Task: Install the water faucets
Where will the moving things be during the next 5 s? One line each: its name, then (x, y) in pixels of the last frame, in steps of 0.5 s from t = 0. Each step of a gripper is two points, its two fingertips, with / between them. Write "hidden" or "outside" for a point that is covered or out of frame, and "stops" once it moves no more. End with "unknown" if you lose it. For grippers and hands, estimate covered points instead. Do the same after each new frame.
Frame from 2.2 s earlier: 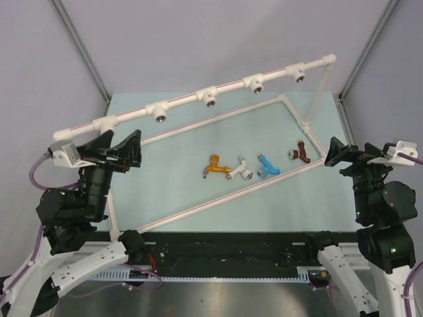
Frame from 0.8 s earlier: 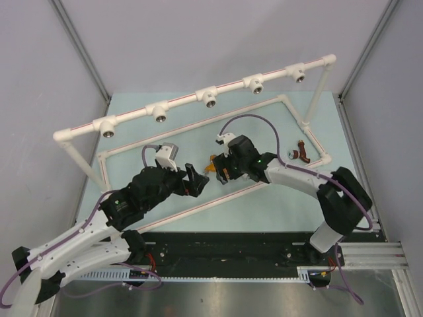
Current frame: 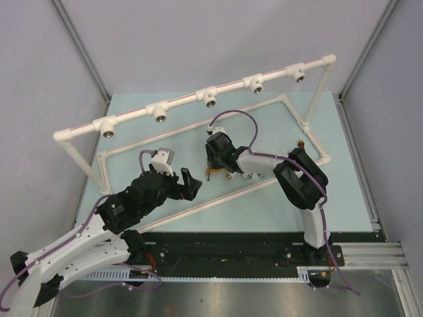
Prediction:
orange faucet: (217, 167) (214, 172) (213, 171) (210, 173) (209, 176) (204, 175) (198, 173) (195, 172) (192, 169) (206, 159) (216, 157)
robot's left gripper: (179, 177)/(200, 181) (180, 175)/(201, 176) (181, 167)/(198, 163) (191, 169)/(206, 165) (198, 167)/(207, 164) (195, 168)/(199, 166) (186, 171)/(190, 167) (186, 172)/(190, 167) (182, 168)/(187, 163) (167, 147)/(184, 149) (190, 149)/(203, 173)
robot's right gripper: (210, 164)/(216, 163) (211, 171)/(216, 169) (210, 169)/(213, 165) (207, 171)/(210, 165) (204, 177)/(207, 171) (204, 178)/(215, 161) (195, 193)/(211, 173) (195, 191)/(208, 174) (198, 177)/(202, 173) (214, 157)/(219, 153) (214, 174)/(216, 169)

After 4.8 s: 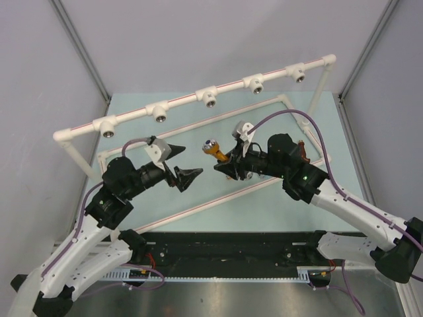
orange faucet: (217, 153) (215, 166) (215, 165) (214, 164) (211, 164) (212, 162) (229, 153) (290, 136) (307, 117) (319, 96) (318, 90)
robot's left gripper: (185, 147)/(202, 167) (195, 148)/(204, 172) (207, 160)/(209, 168) (204, 162)/(206, 169) (202, 164)/(204, 171) (202, 163)/(204, 169) (195, 139)/(205, 163) (172, 77)/(197, 101) (176, 71)/(194, 93) (186, 84)/(198, 103) (193, 98)/(195, 103)
robot's right gripper: (215, 166)/(217, 161) (216, 181)/(216, 175) (215, 181)/(216, 176) (215, 181)/(223, 164) (209, 175)/(218, 157) (208, 171)/(212, 163) (224, 156)/(228, 151) (282, 141)/(288, 139) (308, 119)/(315, 119) (323, 94)/(328, 94) (310, 94)/(317, 93)

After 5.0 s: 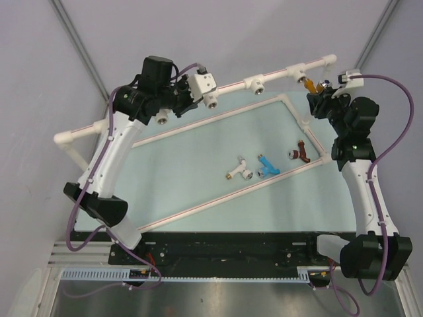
orange faucet: (318, 90) (320, 89) (315, 89) (305, 90) (297, 92) (290, 94) (288, 92) (287, 92) (285, 103) (291, 103) (288, 100)
white pipe frame with sockets: (198, 138) (185, 140) (176, 143) stops
brown faucet: (300, 153) (296, 151) (289, 151) stops
robot's left gripper: (193, 98)/(195, 103) (172, 100)/(175, 107) (153, 94)/(167, 114) (178, 79)/(193, 102) (207, 77)/(219, 97) (209, 86)/(215, 95) (210, 86)/(215, 95) stops
robot's right gripper: (310, 94)/(316, 93) (313, 93)/(320, 92) (308, 94)/(315, 92) (298, 95)/(304, 93) (293, 96)/(299, 93) (284, 99)/(291, 96) (283, 96)/(289, 93) (281, 95)/(287, 92) (279, 106)/(285, 103) (285, 102)/(292, 99) (282, 99)/(288, 96)

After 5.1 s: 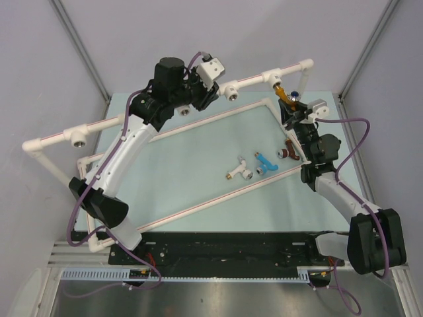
orange faucet: (288, 99) (288, 98) (289, 98) (287, 96) (286, 95) (284, 94) (282, 90) (281, 87) (283, 86) stops
robot's right gripper: (282, 98)/(288, 96) (281, 98)/(288, 95) (282, 96)/(289, 94) (281, 95)/(287, 92) (280, 96)/(286, 93) (279, 94)/(286, 92) (278, 93)/(285, 90) (279, 89)/(285, 85) stops

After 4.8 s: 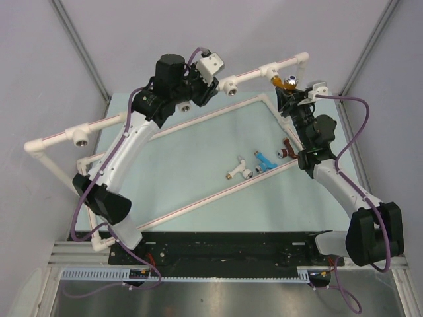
orange faucet: (285, 85) (287, 87) (288, 89) (288, 89) (288, 90) (288, 91) (292, 93) (294, 94) (292, 93) (288, 91) (289, 90)
robot's right gripper: (278, 87)/(284, 86) (279, 89)/(284, 90) (279, 88)/(282, 91) (279, 86)/(279, 90) (279, 86)/(278, 90) (277, 89)/(277, 95) (280, 92)/(281, 96) (283, 96)/(286, 98) (282, 96)/(288, 96) (285, 96)/(291, 93) (281, 94)/(287, 92)

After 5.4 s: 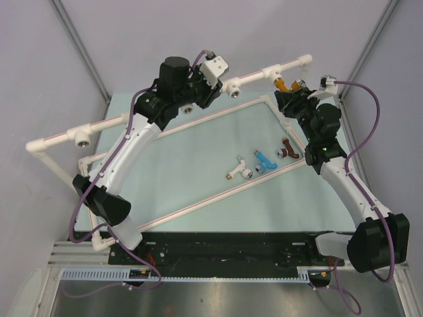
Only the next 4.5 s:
orange faucet: (289, 89) (288, 90) (288, 90) (290, 95) (297, 102) stops
robot's left gripper: (214, 86)/(221, 94) (213, 86)/(220, 93) (212, 85)/(219, 93) (213, 86)/(220, 94) (221, 91)/(227, 99) stops
robot's right gripper: (277, 91)/(281, 93) (275, 88)/(275, 92) (275, 85)/(273, 90) (280, 79)/(273, 96) (285, 91)/(282, 109) (286, 92)/(285, 109) (289, 99)/(293, 115) (294, 111)/(308, 119) (292, 124)/(320, 111) (284, 115)/(305, 101)

